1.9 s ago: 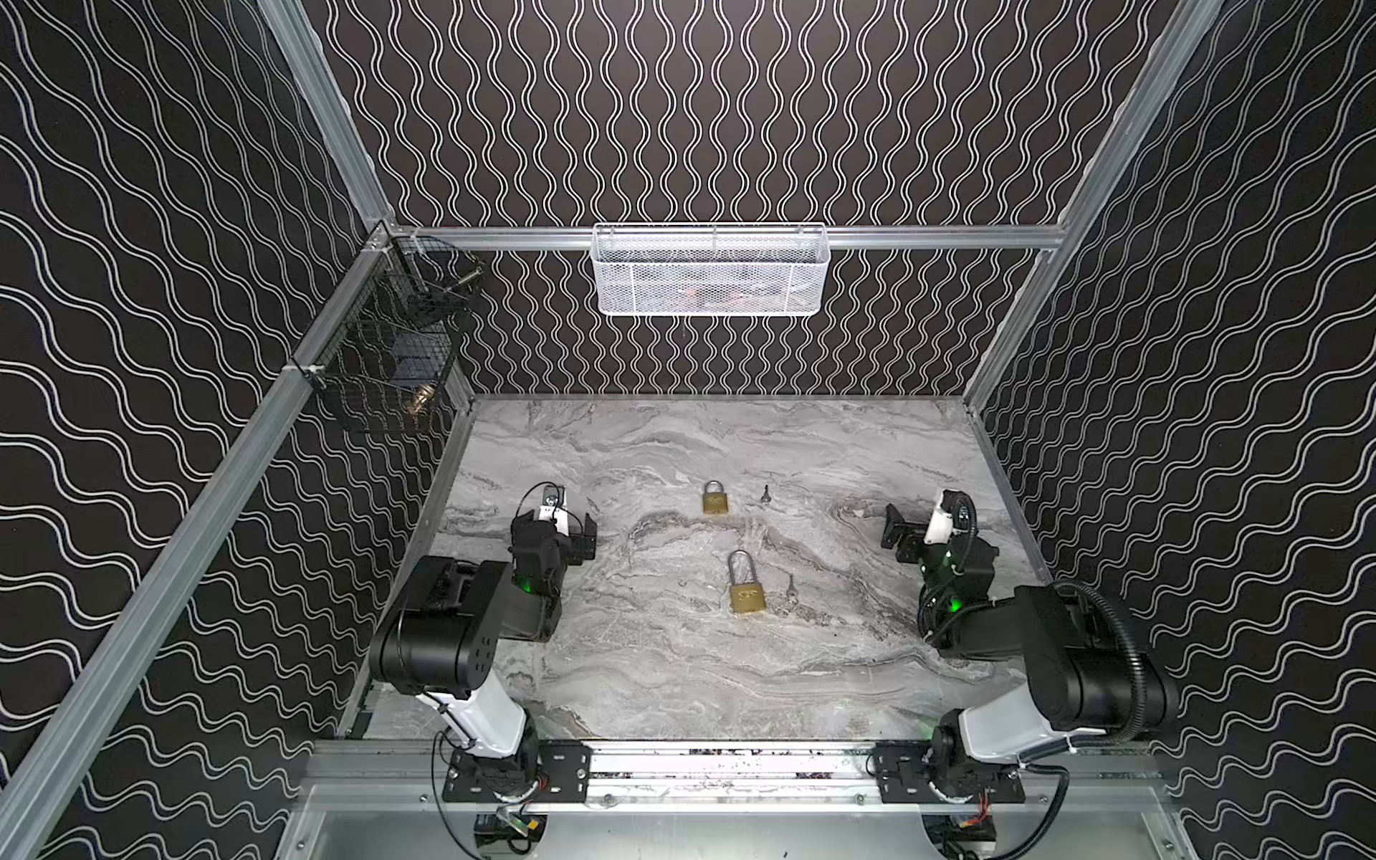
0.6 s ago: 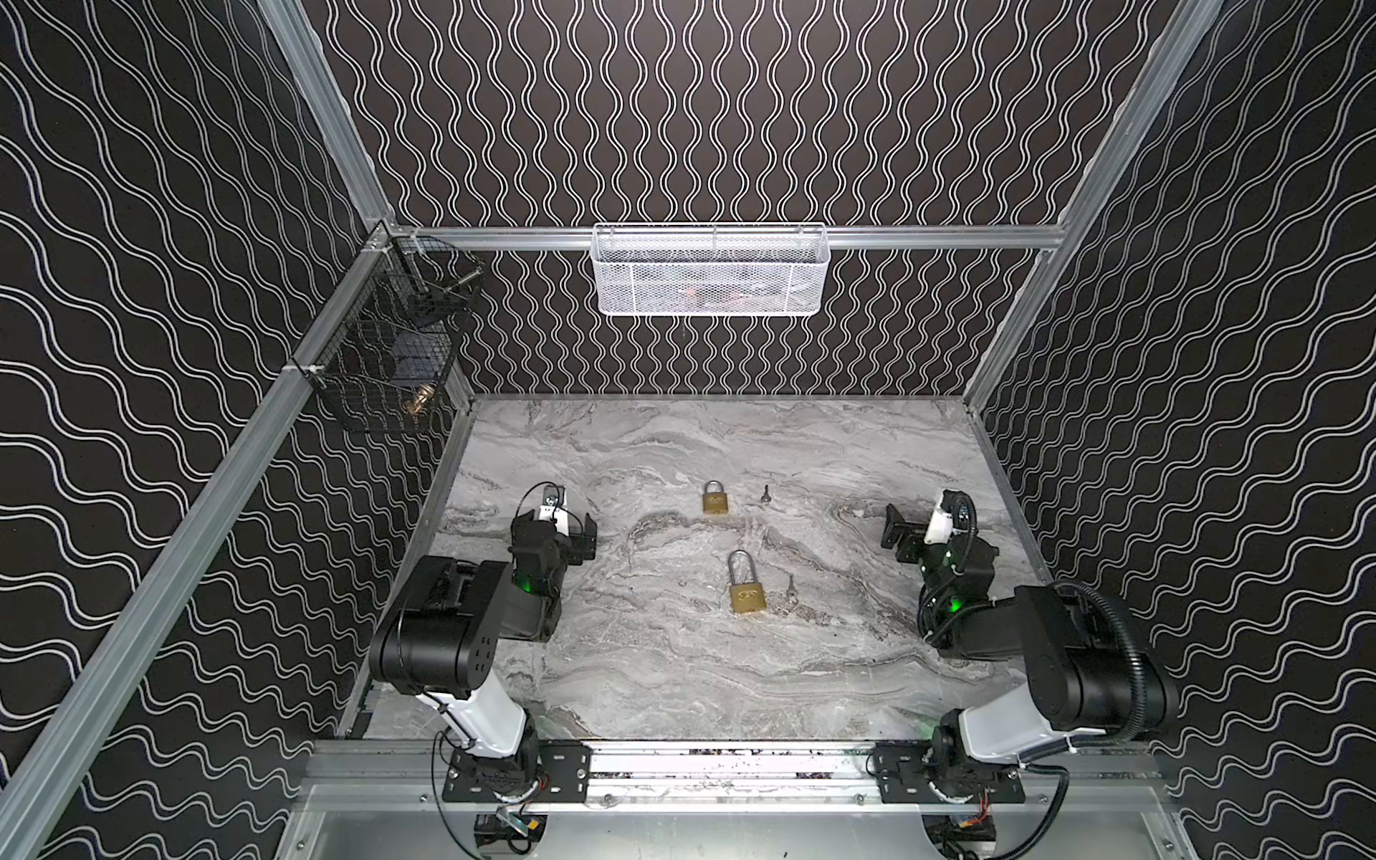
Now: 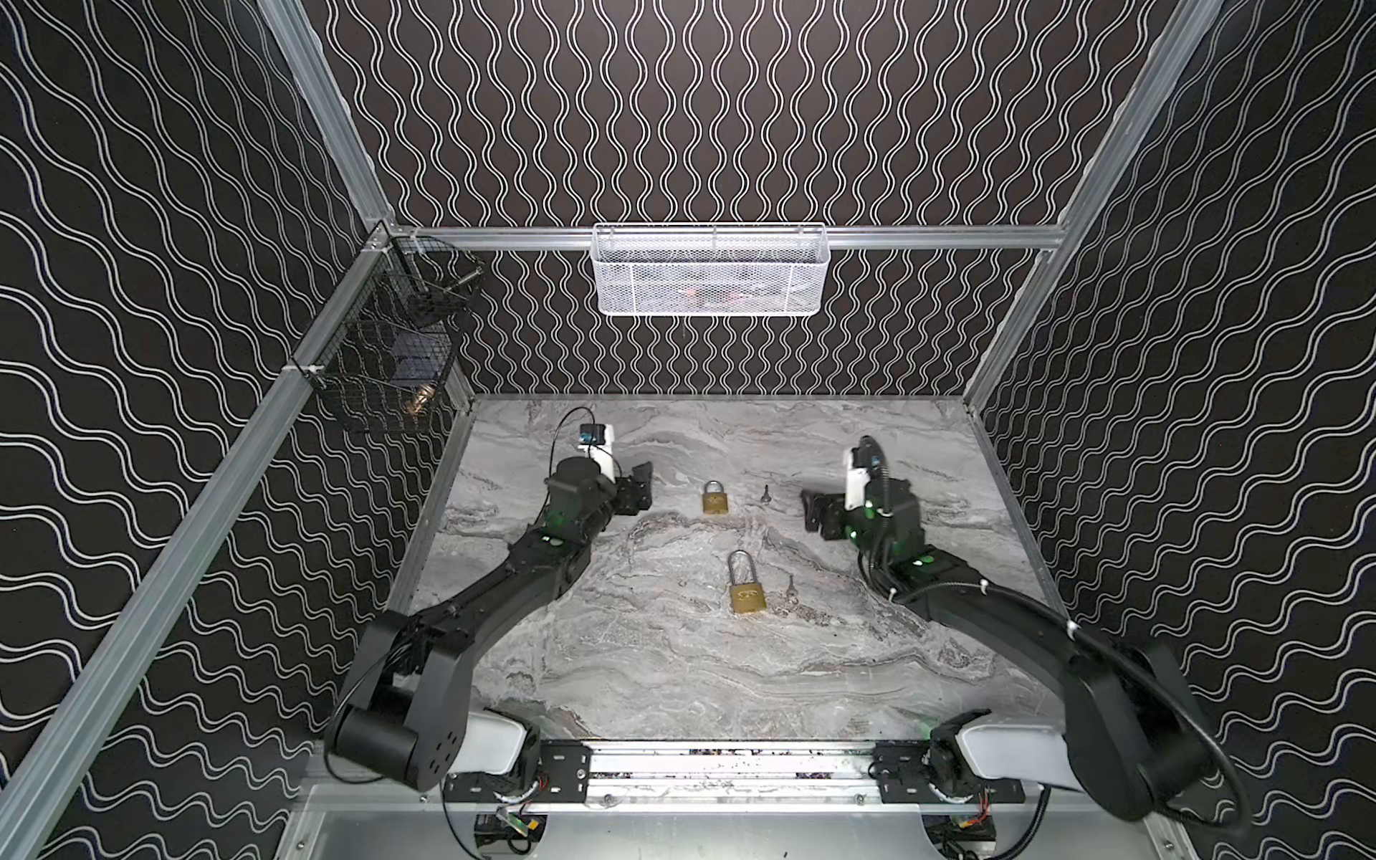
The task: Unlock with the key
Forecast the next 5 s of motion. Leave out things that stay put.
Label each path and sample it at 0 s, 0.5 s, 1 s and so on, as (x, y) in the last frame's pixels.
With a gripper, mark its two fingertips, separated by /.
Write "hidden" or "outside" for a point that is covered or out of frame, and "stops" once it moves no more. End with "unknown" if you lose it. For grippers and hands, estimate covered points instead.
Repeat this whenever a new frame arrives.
left gripper: (647, 469)/(645, 486) (685, 494)/(684, 503) (705, 509)/(705, 513) (705, 512)/(705, 516) (703, 514)/(703, 518) (703, 516)/(703, 521) (703, 520)/(703, 525) (705, 521)/(705, 526) (709, 523)/(713, 530) (709, 515)/(726, 533) (737, 497)/(755, 519)
right gripper: (806, 494)/(808, 514) (774, 497)/(779, 514) (756, 497)/(763, 511) (755, 494)/(763, 505) stops

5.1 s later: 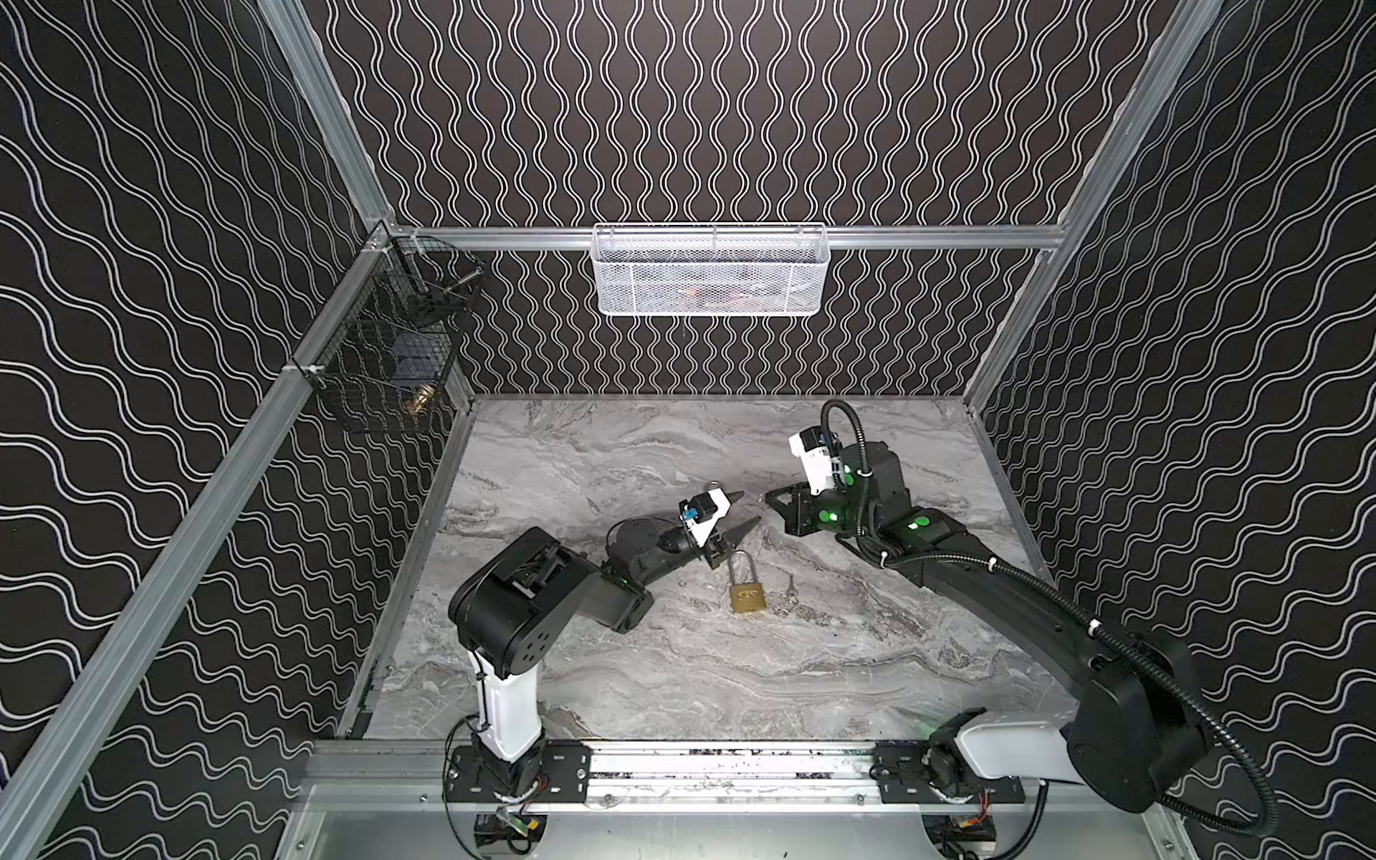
small silver key: (763, 492) (761, 492) (760, 489) (758, 491) (737, 477) hidden hidden hidden hidden hidden (717, 557)
left gripper: (744, 492)/(761, 516) (757, 494)/(768, 507) (758, 498)/(764, 504) (758, 502)/(762, 506) (736, 490)/(739, 494) (695, 520)/(699, 527) (700, 556)/(704, 563) (705, 563)/(709, 569) stops
right gripper: (763, 494)/(763, 501) (761, 494)/(763, 501) (761, 490)/(762, 496) (763, 487)/(763, 493) (768, 494)/(771, 500) (776, 521)/(778, 529) (772, 522)/(754, 554) (759, 528)/(739, 559) (743, 535)/(726, 562) (731, 543)/(719, 562) (721, 551)/(719, 557)

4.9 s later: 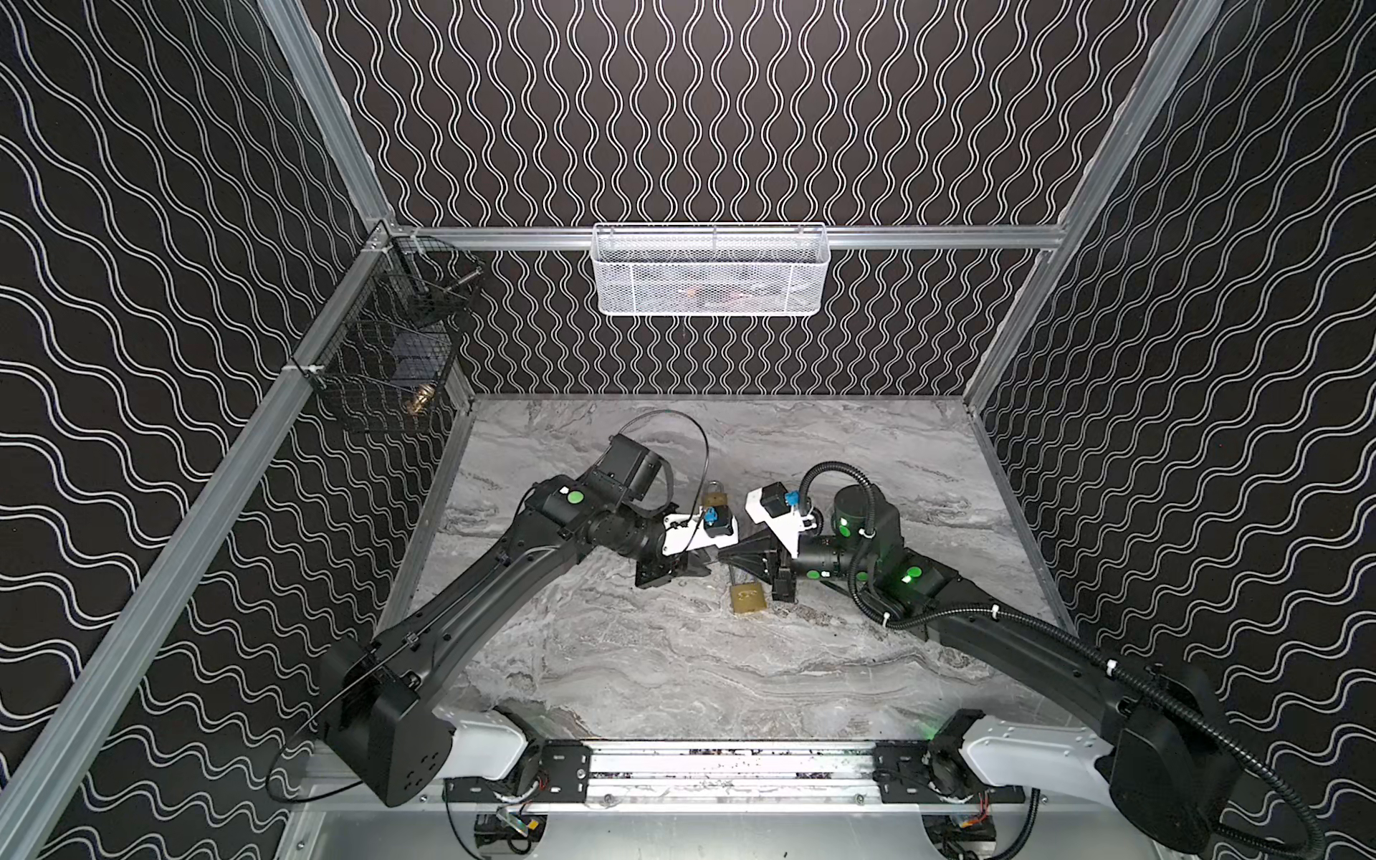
small silver key: (716, 559) (719, 553) (722, 548) (722, 546) (721, 544) (719, 542) (706, 531) (691, 519) (684, 514) (694, 501) (720, 494)
left gripper: (707, 568)/(709, 572) (707, 564)/(709, 569) (716, 553)/(718, 559) (720, 548)/(722, 555) (717, 547)/(719, 551) (714, 543)/(716, 547) (700, 530)/(701, 535) (683, 515)/(683, 521) (679, 510)/(679, 514) (686, 492)/(688, 497) (709, 477)/(709, 482)
right gripper: (720, 553)/(718, 559) (722, 548)/(721, 553) (722, 543)/(722, 549) (722, 542)/(722, 548) (722, 538)/(722, 543) (722, 536)/(722, 542) (753, 512)/(744, 523) (792, 483)/(771, 499) (755, 492)/(746, 501) (731, 499)/(714, 514) (755, 484)/(733, 499)

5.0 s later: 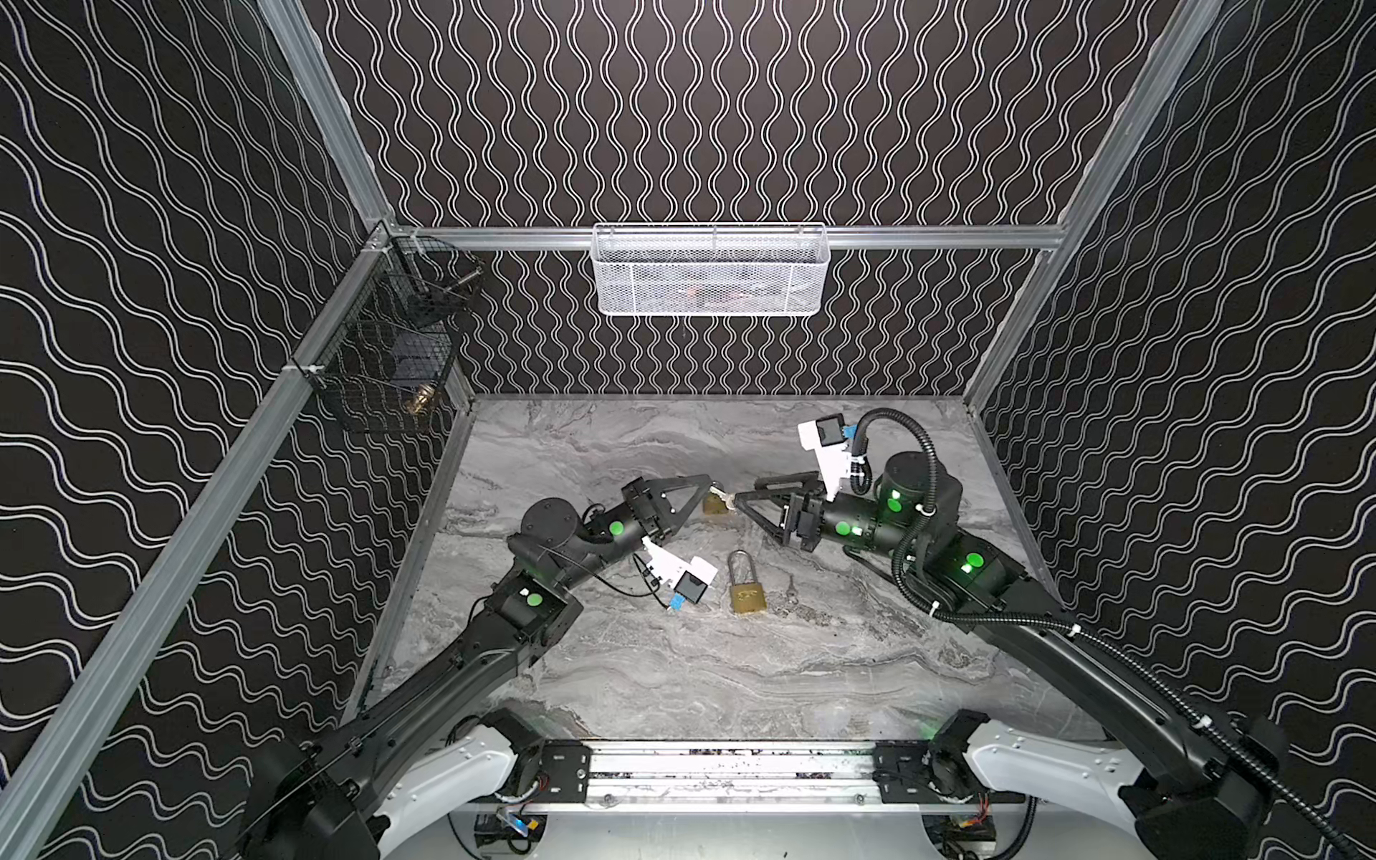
left gripper: (709, 477)/(709, 482) (709, 476)/(709, 481) (709, 474)/(709, 480) (709, 472)/(709, 479) (707, 471)/(707, 477) (710, 477)/(710, 484) (713, 484)/(713, 490) (716, 490)/(716, 497) (720, 491)/(720, 497) (718, 501)/(718, 508) (718, 503)/(718, 510)
right gripper: (755, 484)/(733, 499) (748, 490)/(731, 504) (741, 495)/(728, 509) (736, 499)/(727, 510) (733, 499)/(729, 507) (730, 500)/(725, 509) (726, 502)/(722, 510) (722, 503)/(718, 512) (728, 504)/(720, 522) (726, 502)/(719, 521) (722, 518)/(716, 533)

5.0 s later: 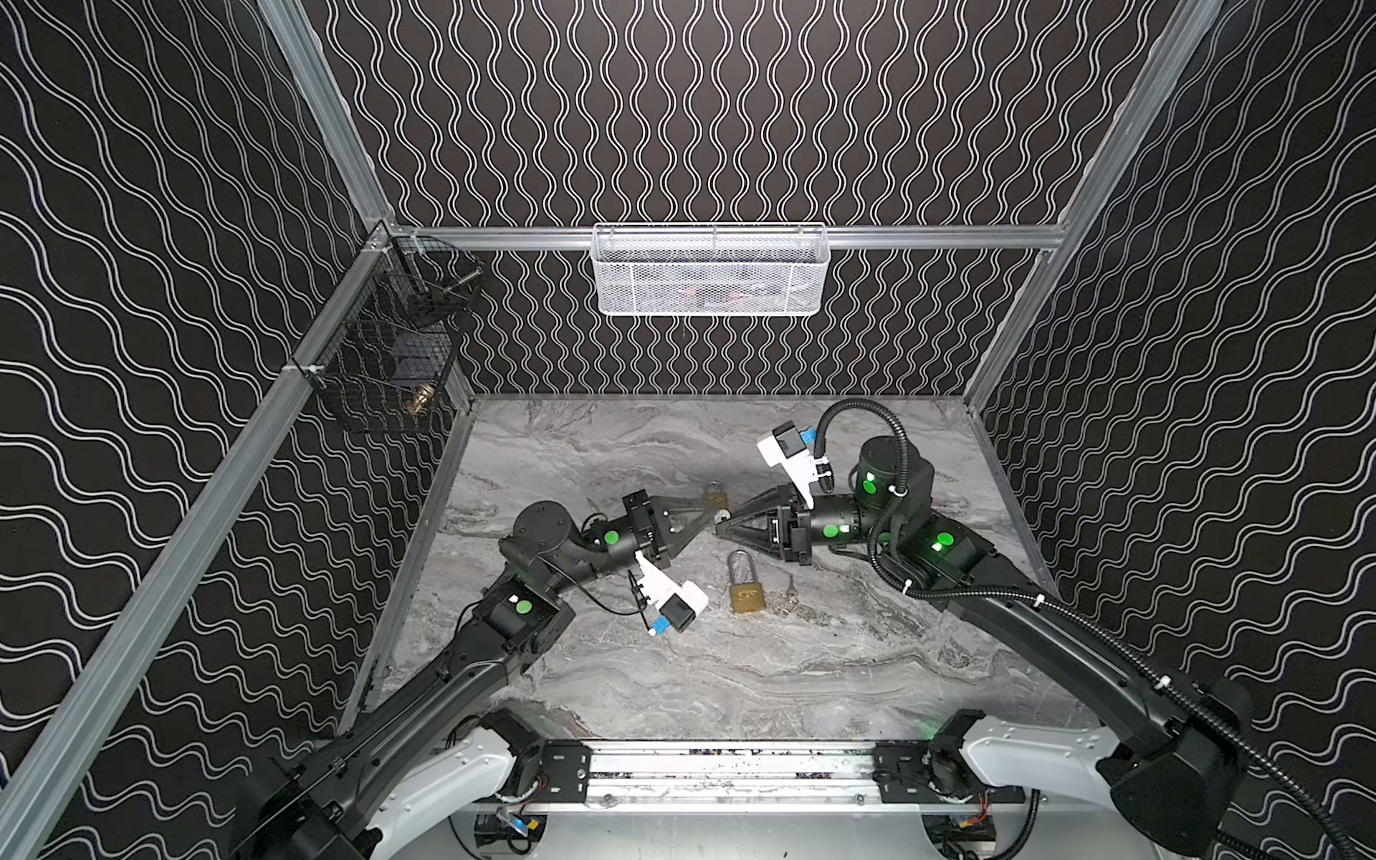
small silver key: (720, 514) (718, 512) (729, 492) (781, 511) (824, 533) (801, 533) (795, 531) (792, 529) (795, 527) (779, 527) (750, 541)
left gripper: (718, 503)/(718, 510) (716, 497)/(716, 503) (701, 492)/(708, 524) (621, 405)/(683, 449) (707, 479)/(729, 481) (701, 506)/(728, 499) (702, 509)/(733, 501) (705, 511)/(733, 506) (703, 527)/(731, 519) (692, 516)/(714, 510) (703, 494)/(716, 502)
right gripper: (722, 518)/(716, 533) (716, 518)/(712, 527) (730, 502)/(728, 511) (777, 524)/(777, 530) (817, 544)/(815, 550) (796, 544)/(794, 550) (790, 541)/(788, 548) (787, 539)/(785, 546) (789, 538)/(787, 544) (775, 536)/(773, 542) (749, 548)/(747, 554)

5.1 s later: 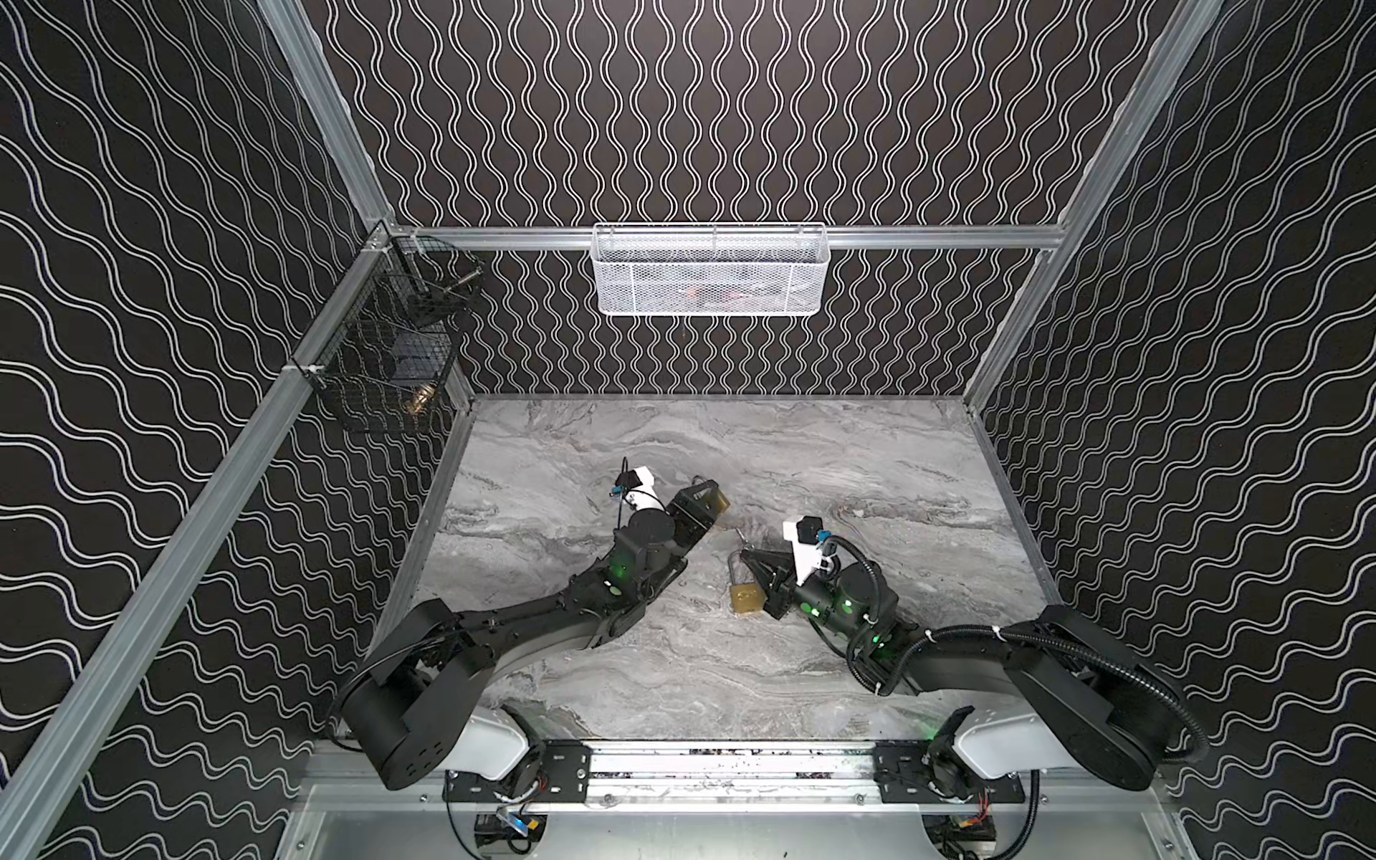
small brass padlock: (712, 499) (722, 499) (729, 503) (731, 505) (736, 507) (738, 508) (741, 511) (744, 514) stops
left gripper: (705, 490)/(716, 501) (718, 488)/(729, 499) (727, 492)/(735, 503) (729, 494)/(737, 505) (734, 497)/(741, 507) (736, 497)/(744, 508) (739, 500)/(745, 511) (742, 502)/(749, 514) (744, 506)/(753, 519) stops

